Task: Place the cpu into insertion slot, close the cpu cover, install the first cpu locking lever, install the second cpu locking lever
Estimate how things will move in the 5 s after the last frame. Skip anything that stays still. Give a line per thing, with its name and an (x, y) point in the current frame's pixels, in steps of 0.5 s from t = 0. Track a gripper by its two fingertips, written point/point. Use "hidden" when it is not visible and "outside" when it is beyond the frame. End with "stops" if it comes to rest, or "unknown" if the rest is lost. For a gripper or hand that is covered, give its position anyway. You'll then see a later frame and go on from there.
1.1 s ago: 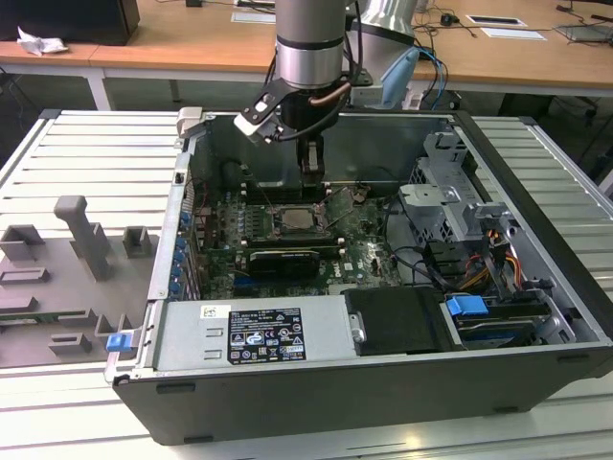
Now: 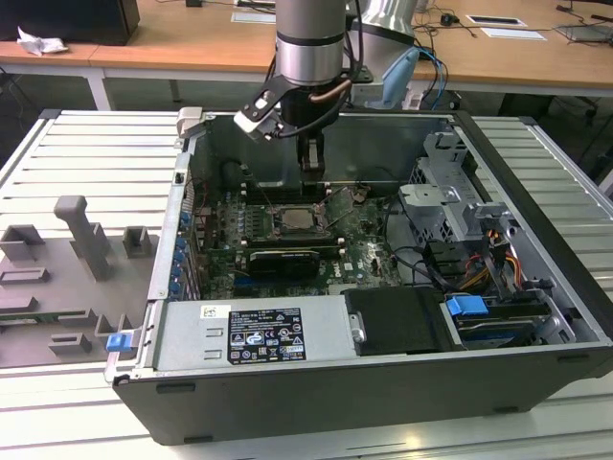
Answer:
gripper: (309, 197)/(309, 197) (309, 197)/(309, 197) (314, 197)/(314, 197) (316, 195)/(316, 195) (316, 194)/(316, 194) (316, 193)/(316, 193) (317, 192)/(317, 192) (318, 192)/(317, 192) (320, 191)/(320, 190) (325, 191)/(324, 190) (326, 191)/(326, 190)

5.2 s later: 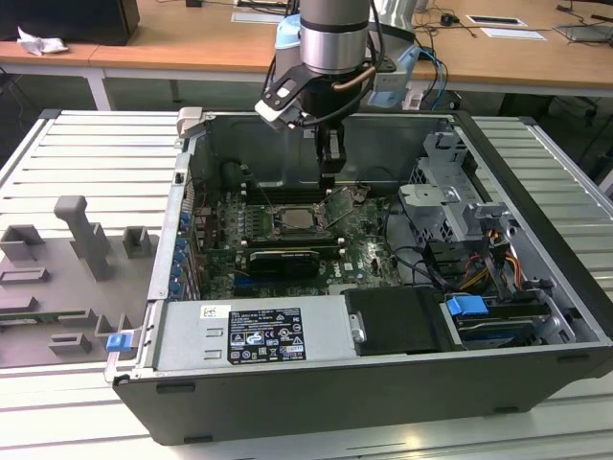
gripper: (326, 191)/(326, 190) (328, 190)/(328, 190) (330, 190)/(330, 190) (331, 190)/(331, 190) (332, 190)/(332, 190) (333, 190)/(333, 190) (334, 190)/(334, 190) (336, 190)/(336, 190) (337, 190)/(337, 190) (338, 190)/(337, 190) (345, 190)/(345, 190)

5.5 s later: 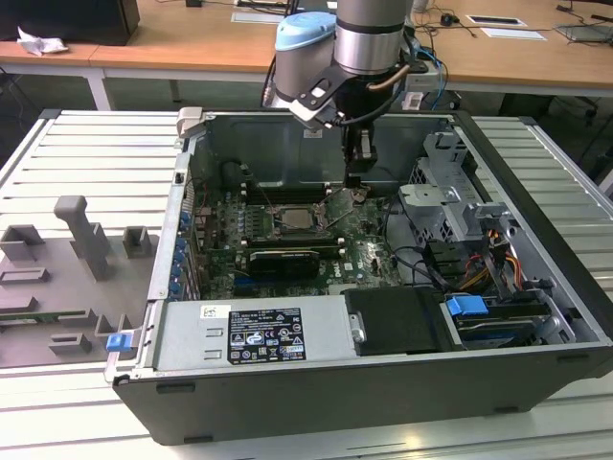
metal CPU socket cover: (336, 208) (336, 208) (336, 208) (336, 208) (336, 208) (336, 207) (334, 207) (329, 205) (326, 205) (323, 204) (320, 204)
gripper: (352, 190)/(352, 189) (358, 191)/(358, 190) (359, 195)/(359, 195) (363, 198)/(362, 198) (366, 198)/(366, 198) (363, 202)/(363, 202) (356, 202)/(356, 202) (349, 203)/(349, 202) (341, 203)/(341, 203) (336, 203)/(336, 203) (330, 203)/(330, 203)

